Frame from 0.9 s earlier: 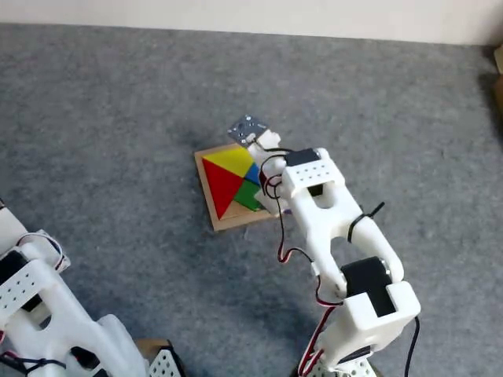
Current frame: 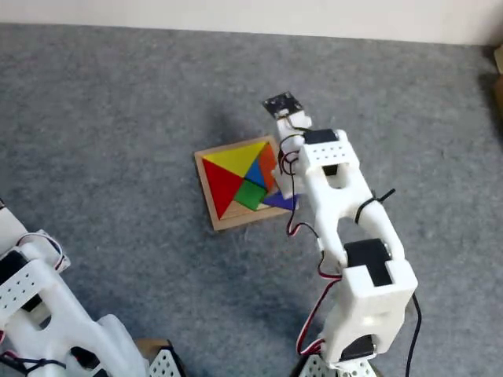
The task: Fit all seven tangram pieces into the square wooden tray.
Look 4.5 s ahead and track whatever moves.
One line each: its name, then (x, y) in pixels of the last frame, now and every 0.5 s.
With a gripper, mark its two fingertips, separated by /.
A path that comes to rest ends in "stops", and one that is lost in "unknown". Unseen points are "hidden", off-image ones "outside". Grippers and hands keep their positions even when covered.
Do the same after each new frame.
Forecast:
purple triangle tangram piece: (285, 198) (275, 196) stops
left gripper: (41, 269)/(49, 263) (41, 269)/(49, 263) (41, 269)/(49, 263) (55, 257)/(63, 252) (91, 234)/(100, 233) (105, 253)/(113, 253) (111, 264)/(120, 264) (115, 268)/(124, 268) (118, 274)/(126, 274) (119, 277)/(128, 277)
right gripper: (292, 196)/(302, 193) (277, 197)/(286, 192) (279, 197)/(288, 192) (291, 184)/(299, 179) (325, 222)/(334, 218) (326, 253)/(335, 250) (333, 270)/(341, 269) (333, 279)/(341, 278) (332, 282)/(341, 281) (332, 284)/(340, 283)

